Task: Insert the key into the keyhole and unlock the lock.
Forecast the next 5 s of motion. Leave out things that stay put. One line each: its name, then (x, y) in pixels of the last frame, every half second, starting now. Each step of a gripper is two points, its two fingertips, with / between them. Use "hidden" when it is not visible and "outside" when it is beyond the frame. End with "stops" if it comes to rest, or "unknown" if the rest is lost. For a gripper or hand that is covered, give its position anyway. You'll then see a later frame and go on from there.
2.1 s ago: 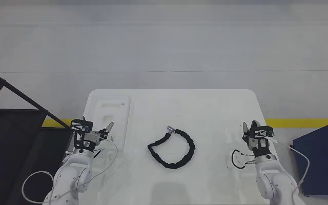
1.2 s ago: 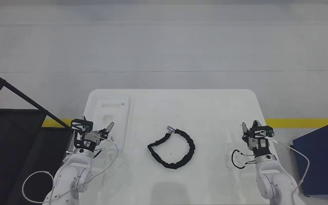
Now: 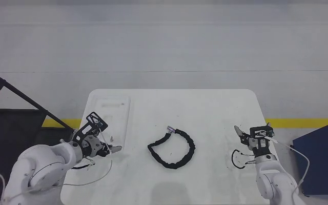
robot's left gripper: (101, 127)/(123, 149) (103, 131)/(124, 149) (106, 134)/(128, 152) (103, 130)/(128, 139) (105, 133)/(126, 140) (106, 135)/(121, 141) (107, 140)/(117, 143) (109, 139)/(116, 142) (110, 139)/(115, 141) (112, 139)/(116, 140) (109, 136)/(109, 136)

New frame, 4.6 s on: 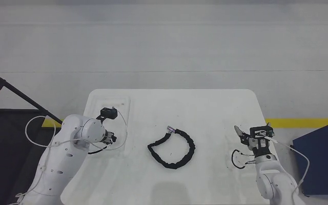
small silver key: hidden hidden hidden (123, 138) (122, 128) (121, 126) (130, 124) (144, 121) (145, 122) (143, 122) (142, 121)
robot's left gripper: (113, 139)/(115, 140) (106, 135)/(106, 135) (108, 129)/(108, 129) (124, 139)/(124, 139) (120, 125)/(120, 125) (120, 125)/(120, 125) (128, 123)/(128, 123) (147, 120)/(147, 120) (141, 122)/(141, 122) (142, 123)/(142, 123) (140, 119)/(140, 119)
robot's right gripper: (233, 126)/(266, 122) (233, 126)/(267, 122) (233, 126)/(267, 122) (233, 126)/(267, 122) (234, 125)/(268, 121) (197, 133)/(227, 114) (189, 135)/(217, 114) (182, 138)/(200, 112) (151, 129)/(159, 102) (149, 123)/(158, 97) (150, 125)/(157, 98)

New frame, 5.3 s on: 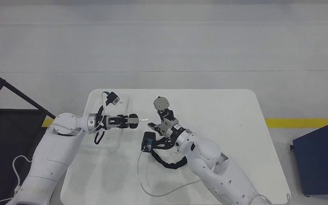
small silver key: (141, 120) (144, 124) (144, 121) (146, 124) (139, 116) (107, 114) (105, 117) stops
robot's left gripper: (140, 120)/(140, 120) (143, 124)/(143, 124) (143, 121)/(143, 121) (144, 125)/(144, 125) (138, 117)/(138, 117) (106, 116)/(106, 116) (103, 119)/(103, 119) stops
robot's right gripper: (149, 124)/(157, 98) (150, 123)/(158, 97) (151, 126)/(158, 100) (152, 125)/(159, 99) (152, 129)/(158, 102) (159, 132)/(174, 105) stops

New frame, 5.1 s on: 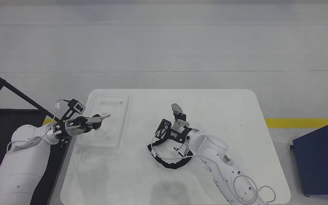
robot's right gripper: (159, 132)/(174, 104) (159, 132)/(174, 104) (159, 132)/(174, 104) (160, 130)/(173, 106) (164, 127)/(168, 118) (165, 149)/(170, 118) (169, 141)/(176, 115) (175, 135)/(180, 120) (177, 138)/(180, 125) (175, 134)/(177, 127) (178, 130)/(178, 129)

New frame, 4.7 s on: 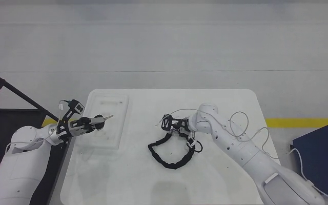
small silver key: (107, 118) (107, 118) (107, 118) (107, 118) (107, 118) (107, 118) (107, 118) (107, 118) (107, 118) (120, 124) (130, 127)
black chain lock with silver cylinder: (172, 148) (173, 148) (173, 148) (174, 148) (166, 145) (158, 143) (152, 141) (146, 139) (155, 141) stops
robot's left gripper: (106, 119)/(106, 119) (106, 119)/(106, 119) (106, 119)/(106, 119) (106, 119)/(106, 119) (106, 119)/(106, 119) (106, 119)/(106, 119) (106, 119)/(106, 119) (106, 119)/(106, 119) (106, 119)/(106, 119) (119, 124)/(119, 124) (128, 128)/(128, 128)
robot's right gripper: (176, 130)/(176, 130) (179, 131)/(179, 130) (180, 133)/(181, 130) (182, 132)/(182, 132) (172, 115)/(172, 114) (154, 123)/(154, 122) (152, 121)/(152, 121) (147, 120)/(147, 119) (154, 122)/(154, 122) stops

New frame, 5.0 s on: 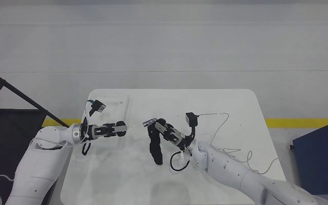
small silver key: (130, 127) (132, 127) (135, 126) (135, 126) (134, 127) (134, 129) (134, 129) (134, 130) stops
robot's left gripper: (128, 128)/(128, 128) (131, 127)/(131, 127) (134, 126)/(134, 126) (134, 126)/(134, 126) (132, 127)/(132, 127) (131, 129)/(131, 129) (132, 130)/(132, 130) (133, 131)/(133, 131) stops

